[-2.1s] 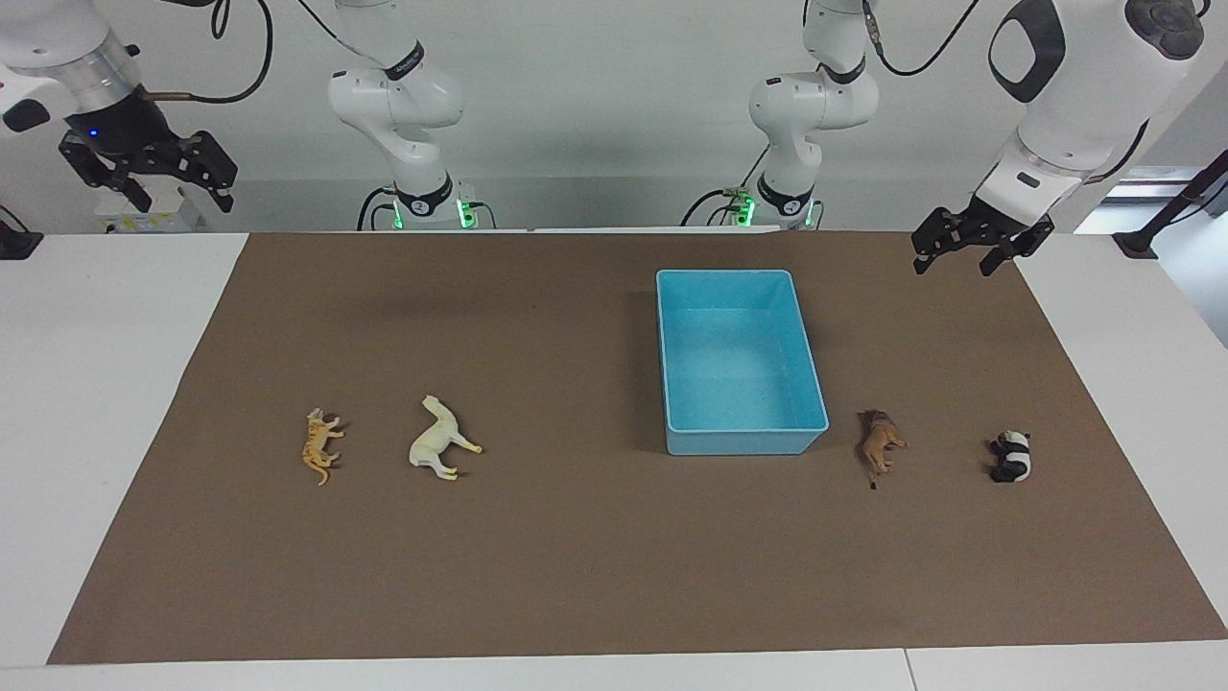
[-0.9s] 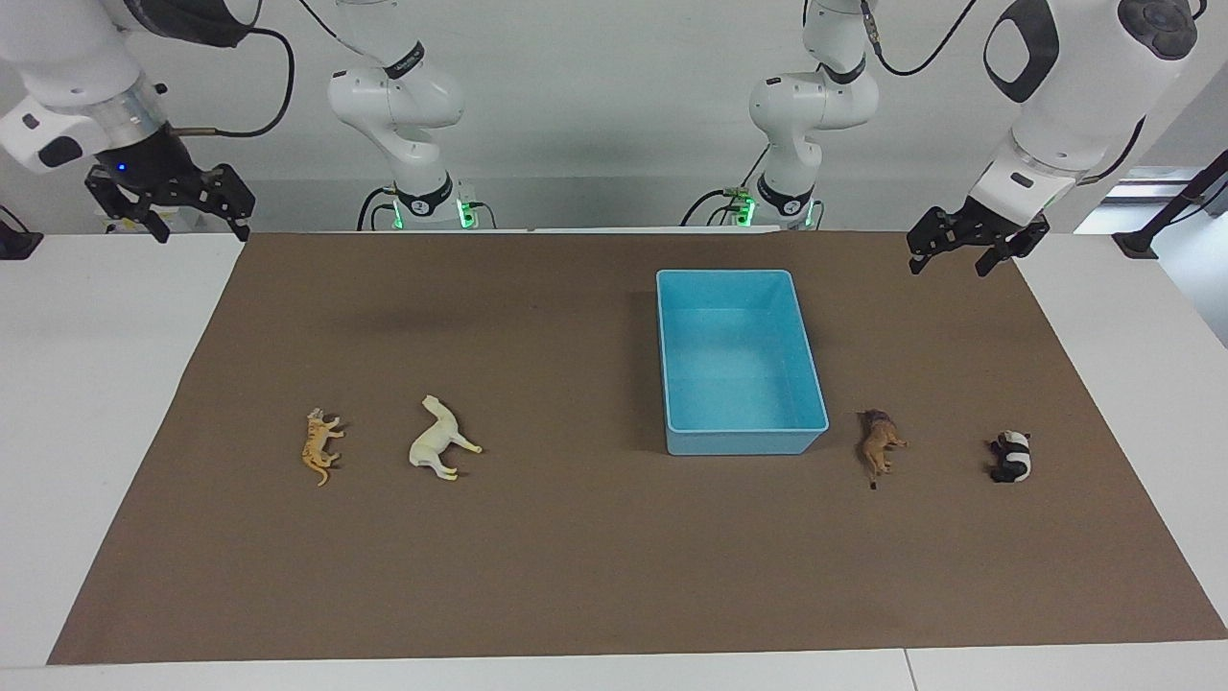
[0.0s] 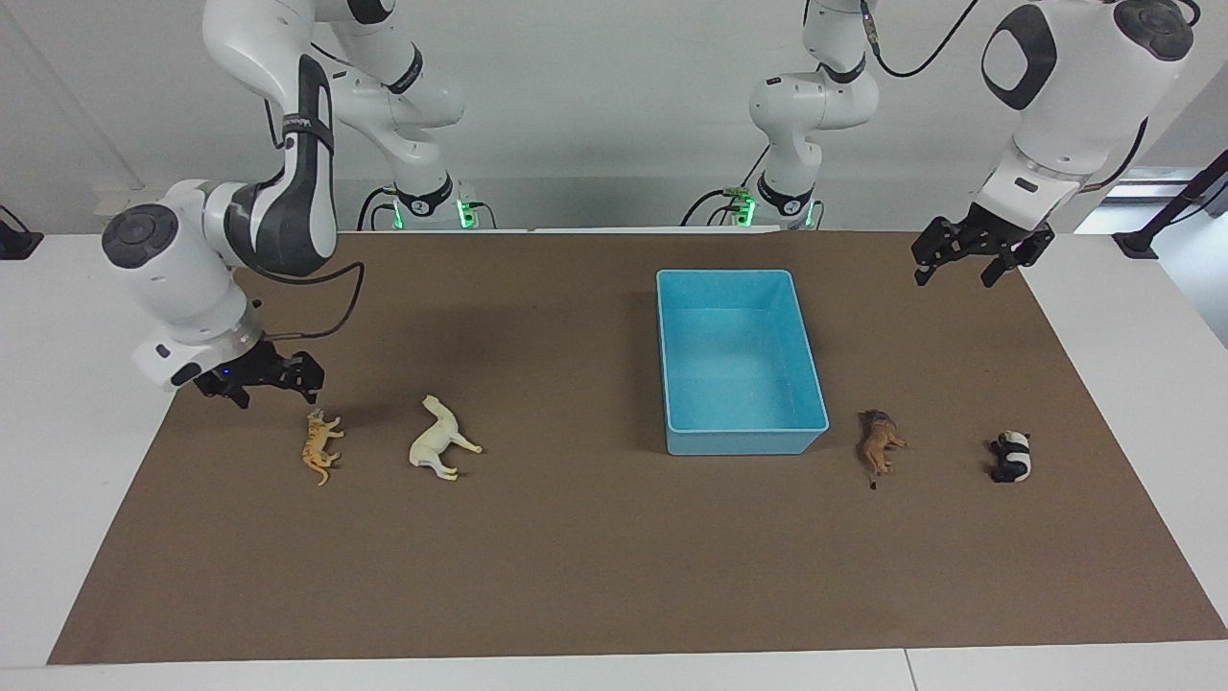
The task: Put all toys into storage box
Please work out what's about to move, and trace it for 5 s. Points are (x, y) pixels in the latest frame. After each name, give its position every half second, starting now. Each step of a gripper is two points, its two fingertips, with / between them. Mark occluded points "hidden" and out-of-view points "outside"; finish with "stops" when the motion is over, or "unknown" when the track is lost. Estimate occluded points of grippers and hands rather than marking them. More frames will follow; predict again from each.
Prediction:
orange toy tiger: (320, 443) (320, 443) (319, 444) (318, 446) (316, 446) (325, 413) (433, 345) (622, 301) (705, 320) (712, 349) (700, 353)
brown toy lion: (881, 441) (881, 441) (881, 441) (881, 441) (881, 441) (880, 442) (879, 443) (879, 444) (884, 441) (875, 411) (833, 365)
robot's left gripper: (920, 308)/(981, 307) (878, 403)/(934, 403) (869, 451)/(924, 453) (866, 444)/(922, 450) (861, 441)/(917, 449) (860, 446)/(915, 453) (864, 448)/(907, 454) (865, 449)/(907, 453) (875, 441)/(918, 444) (907, 416)/(956, 417) (773, 356)/(818, 347)
robot's right gripper: (256, 419)/(317, 415) (278, 450)/(336, 447) (297, 457)/(354, 450) (307, 460)/(346, 454) (306, 458)/(339, 454) (283, 419)/(322, 414) (466, 334)/(505, 337) (682, 299)/(716, 302) (704, 329)/(745, 335) (628, 334)/(680, 354) (444, 406)/(497, 431)

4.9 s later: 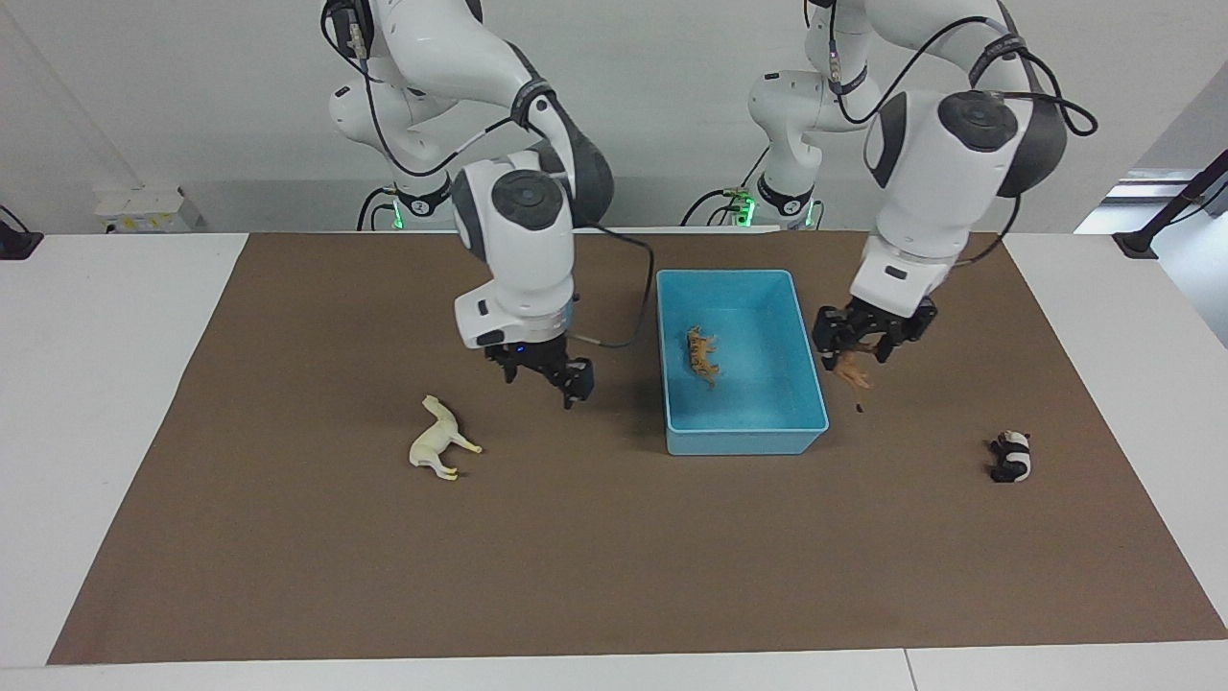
cream toy llama: (439, 440) (439, 440) (439, 440) (441, 443) (459, 436) (692, 314) (741, 336) (716, 397) stops
brown toy lion: (850, 363) (731, 383) (737, 397) (737, 397) (737, 397) (737, 397) (737, 397) (767, 397) stops
black and white toy panda: (1011, 457) (1011, 457) (1011, 457) (1011, 457) (1011, 457) (1011, 457) (1011, 457) (1011, 456) (996, 444) (913, 408) (829, 390)
robot's left gripper: (790, 359)/(835, 350) (773, 353)/(829, 341) (930, 373)/(994, 377) (1005, 414)/(1071, 424) (1014, 456)/(1077, 468) (1000, 459)/(1061, 472) (996, 461)/(1053, 473) (1004, 467)/(1029, 472) (991, 456)/(1018, 460) (902, 415)/(928, 409) (772, 374)/(798, 366)
robot's right gripper: (467, 398)/(520, 423) (403, 433)/(450, 458) (411, 440)/(457, 462) (430, 445)/(457, 457) (473, 410)/(496, 419) (692, 311)/(716, 318) (722, 333)/(751, 341) (687, 318)/(737, 341) (496, 356)/(546, 386) (304, 408)/(365, 419) (184, 379)/(252, 381)

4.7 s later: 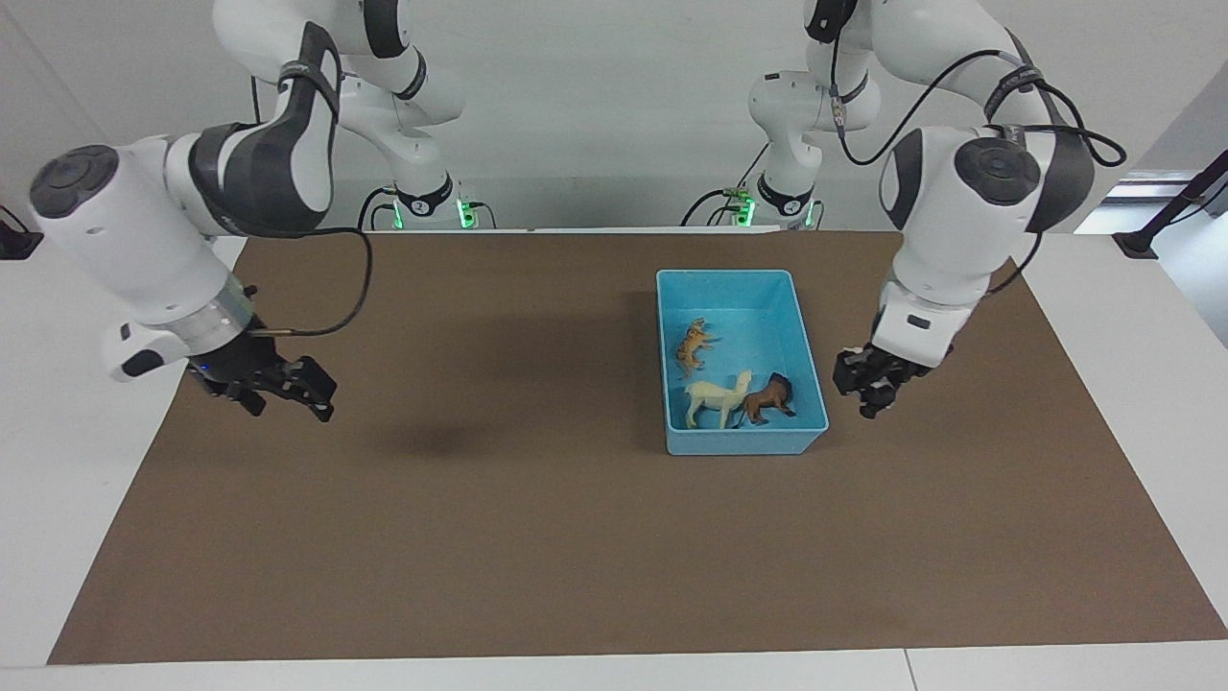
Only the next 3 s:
black and white toy panda: (873, 392) (791, 389) (755, 391) stops
robot's left gripper: (825, 389)/(851, 382) (760, 369)/(805, 356) (799, 372)/(857, 357) (907, 327)/(974, 321) (897, 291)/(962, 286) (912, 280)/(977, 274) (911, 283)/(974, 281)
robot's right gripper: (225, 408)/(290, 410) (180, 320)/(250, 322) (163, 252)/(234, 245) (151, 214)/(231, 212) (152, 205)/(228, 205) stops

